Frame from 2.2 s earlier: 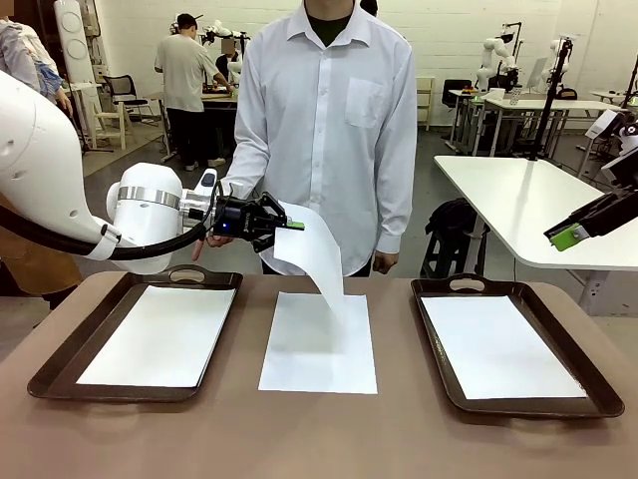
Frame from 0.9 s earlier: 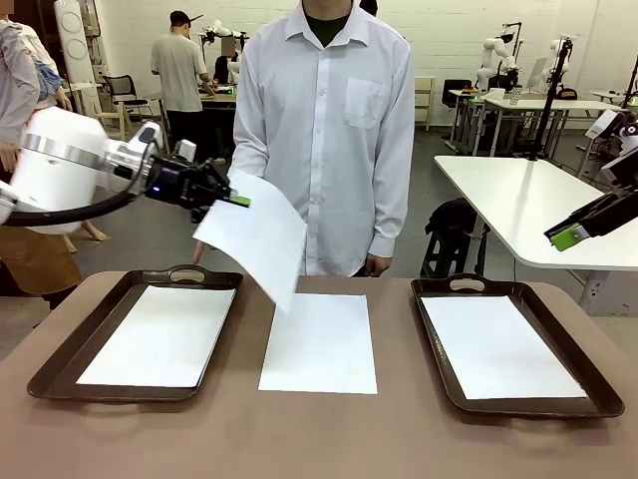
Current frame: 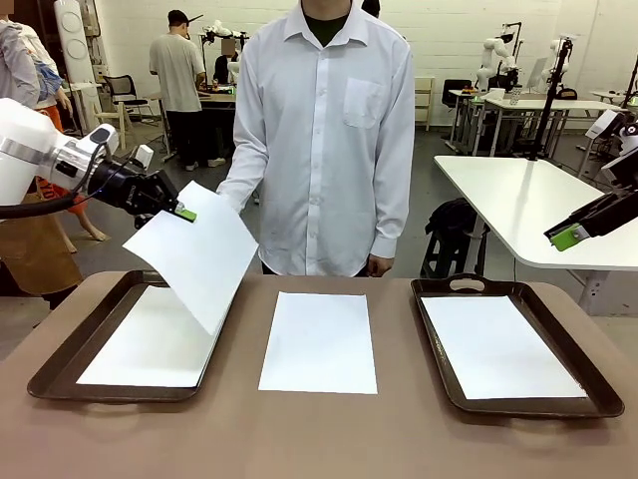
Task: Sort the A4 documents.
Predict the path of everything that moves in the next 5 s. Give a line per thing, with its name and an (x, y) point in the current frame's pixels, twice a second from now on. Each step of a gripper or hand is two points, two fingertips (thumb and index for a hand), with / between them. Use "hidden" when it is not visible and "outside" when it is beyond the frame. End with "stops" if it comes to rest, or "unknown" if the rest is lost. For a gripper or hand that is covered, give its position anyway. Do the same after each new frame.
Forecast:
white A4 sheet: (194, 253) (180, 273) (165, 292) (152, 321) (149, 323) (155, 328) (154, 330) (154, 331) (155, 334) stops
hand on the left: (219, 242)/(196, 263) (219, 242)/(197, 263) (220, 243)/(197, 264) (221, 244)/(197, 265) (221, 244)/(197, 265) (221, 244)/(197, 265) (221, 244)/(197, 265) (219, 242)/(196, 263) (256, 253)/(251, 250) (259, 266)/(250, 271) (258, 264)/(250, 268)
robot's left gripper: (194, 221)/(194, 221) (183, 239)/(183, 240) (158, 263)/(158, 264) (156, 289)/(155, 289) (142, 294)/(141, 295) (144, 302)/(143, 302) (144, 307)/(140, 310) (146, 306)/(125, 313) (145, 293)/(112, 302) (151, 283)/(119, 296) (150, 284)/(118, 296)

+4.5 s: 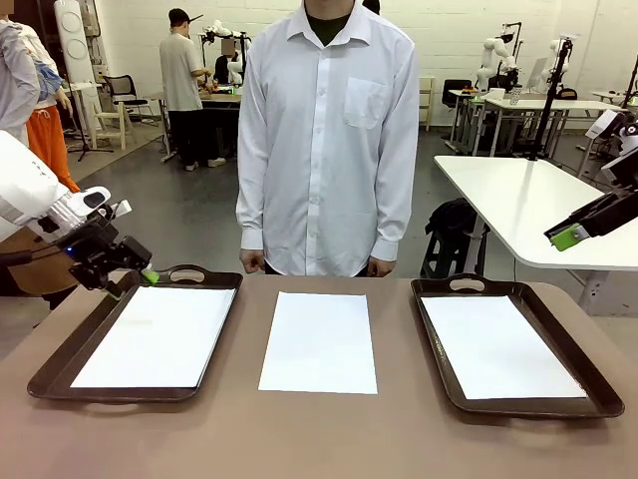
hand on the left: (259, 266)/(250, 271) (258, 264)/(250, 268) (259, 264)/(251, 268) (259, 264)/(251, 269) (260, 264)/(252, 269) (261, 264)/(253, 269) (261, 265)/(253, 270) (261, 267)/(253, 272) (260, 261)/(251, 266) (259, 255)/(248, 260) (272, 280)/(267, 292)
hand on the right: (371, 271)/(378, 276) (370, 271)/(377, 276) (369, 270)/(376, 275) (368, 270)/(375, 275) (369, 269)/(376, 274) (371, 268)/(378, 273) (371, 270)/(378, 275) (372, 270)/(379, 275) (367, 265)/(374, 270) (363, 259)/(370, 265) (361, 275)/(371, 299)
robot's left gripper: (151, 283)/(119, 296) (150, 284)/(118, 296) (149, 284)/(117, 295) (149, 284)/(117, 296) (155, 282)/(124, 286) (176, 211)/(153, 212) (138, 214)/(126, 217) (137, 209)/(132, 198) (138, 212)/(131, 199) stops

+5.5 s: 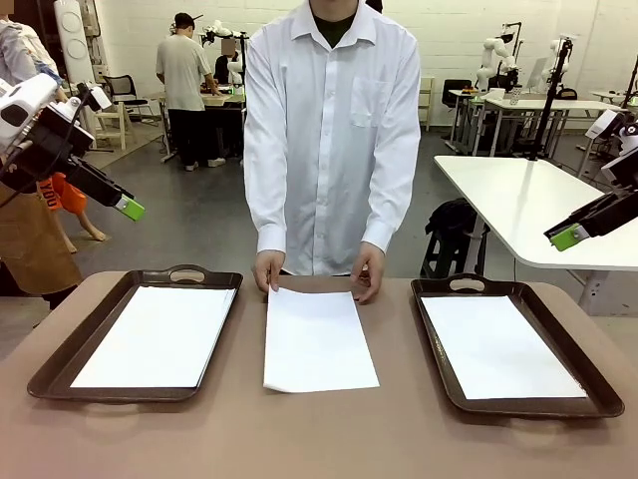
white A4 sheet: (316, 341) (322, 293) (328, 244) (330, 243) (332, 240) (336, 239) (341, 238) (339, 237) (338, 233) (332, 231) (327, 233)
hand on the left: (275, 289)/(267, 292) (282, 256)/(275, 260) (289, 224)/(282, 229) (291, 224)/(283, 229) (284, 227)/(275, 233) (241, 236)/(222, 249) (197, 244)/(169, 265) (193, 246)/(166, 267) (195, 246)/(170, 270) stops
hand on the right: (353, 280)/(358, 299) (354, 253)/(362, 265) (355, 226)/(367, 231) (359, 226)/(371, 231) (362, 224)/(373, 228) (367, 224)/(371, 222) (372, 224)/(370, 217) (366, 223)/(363, 216) (363, 219)/(361, 212) (360, 217)/(361, 211) (357, 219)/(358, 212)
robot's left gripper: (140, 215)/(131, 203) (140, 215)/(131, 203) (140, 215)/(131, 203) (140, 215)/(131, 203) (140, 215)/(131, 203) (140, 215)/(131, 203) (140, 215)/(131, 203) (140, 215)/(132, 203) (141, 218)/(132, 207) (186, 271)/(167, 271) (227, 264)/(202, 279)

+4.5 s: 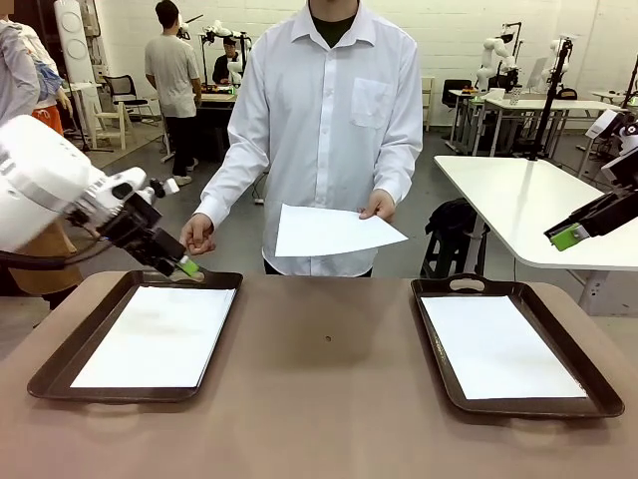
white A4 sheet: (332, 231) (327, 233) (323, 236) (322, 235) (321, 235) (319, 234) (314, 232) stops
robot's left gripper: (186, 271)/(167, 271) (227, 264)/(202, 279) (235, 230)/(214, 261) (253, 220)/(243, 259) (267, 228)/(258, 267) (266, 211)/(258, 250) (284, 214)/(279, 252) (285, 211)/(280, 248) (294, 216)/(290, 241) (292, 222)/(291, 229) (293, 227)/(293, 227)

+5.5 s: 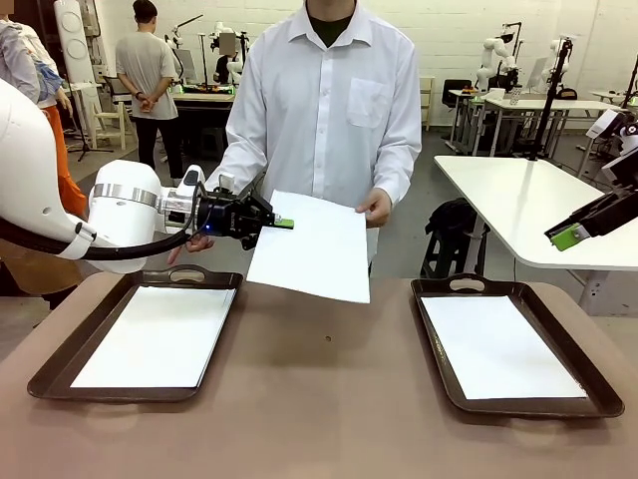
white A4 sheet: (312, 246) (294, 252) (300, 252) (300, 252) (296, 251) (271, 248) (226, 248) (206, 262) (195, 285) (187, 300) (178, 312)
hand on the right: (357, 210)/(362, 219) (370, 257)/(376, 261) (375, 265)/(381, 266) (373, 266)/(379, 268) stops
robot's left gripper: (293, 227)/(293, 227) (293, 227)/(293, 227) (293, 227)/(293, 227) (293, 227)/(293, 227) (292, 227)/(292, 227) (270, 214)/(270, 214) (219, 212)/(219, 213) (211, 231)/(211, 231) (194, 245)/(194, 245) (182, 274)/(181, 274) (173, 278)/(173, 278)

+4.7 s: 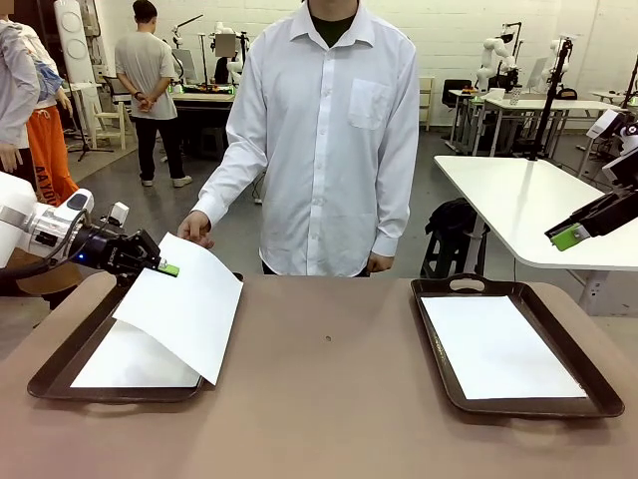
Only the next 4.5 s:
white A4 sheet: (185, 304) (172, 316) (162, 319) (155, 321) (153, 323) (151, 325) (151, 327) (153, 330) stops
hand on the left: (194, 239)/(171, 261) (194, 242)/(171, 261) (196, 244)/(171, 261) (197, 245)/(171, 261) (197, 245)/(170, 262) (196, 244)/(168, 262) (201, 240)/(179, 255) (221, 228)/(214, 236) (255, 244)/(247, 244) (265, 253)/(258, 253)
robot's left gripper: (178, 274)/(177, 275) (168, 286)/(167, 286) (157, 289)/(157, 289) (145, 294)/(144, 294) (141, 299)/(140, 299) (146, 300)/(135, 307) (148, 292)/(123, 305) (146, 282)/(116, 296) stops

